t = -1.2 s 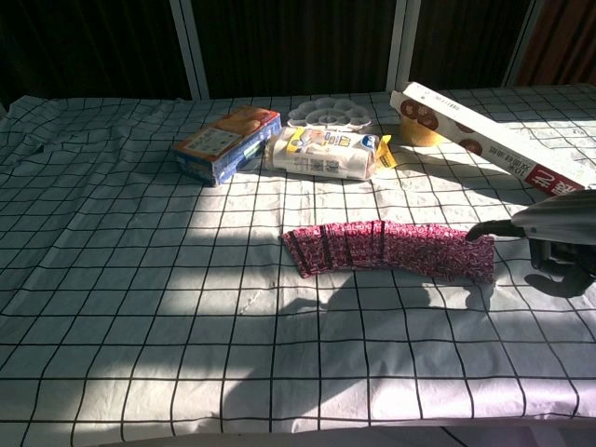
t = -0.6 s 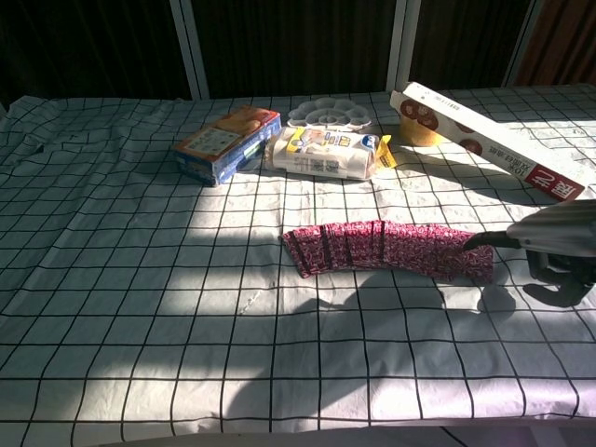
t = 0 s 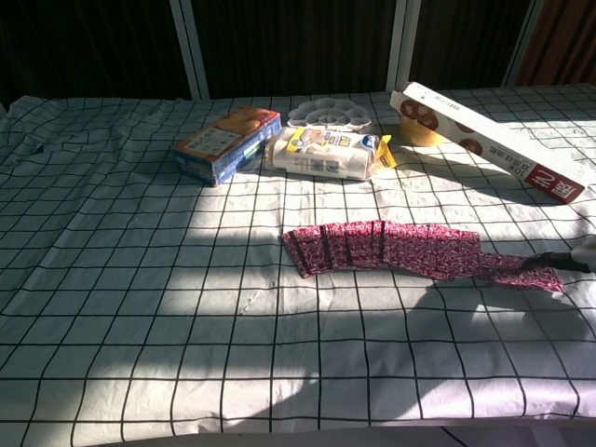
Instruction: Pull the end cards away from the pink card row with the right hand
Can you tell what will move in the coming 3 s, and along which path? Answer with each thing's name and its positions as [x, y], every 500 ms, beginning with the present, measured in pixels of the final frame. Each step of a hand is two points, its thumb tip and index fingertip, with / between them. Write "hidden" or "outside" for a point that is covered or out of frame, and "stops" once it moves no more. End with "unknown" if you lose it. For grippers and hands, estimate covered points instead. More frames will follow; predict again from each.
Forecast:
pink patterned playing card: [532, 273] [586, 300] stops
pink patterned playing card: [499, 268] [547, 288] stops
pink patterned playing card: [458, 254] [458, 254] [458, 254] [457, 253] [479, 238] [519, 226] [535, 224]
right robot hand: [594, 305]/[523, 266] [594, 308]/[551, 267] [566, 279]/[502, 237] [515, 287]/[458, 249] [532, 276]/[476, 239] [564, 257]/[512, 220] outside

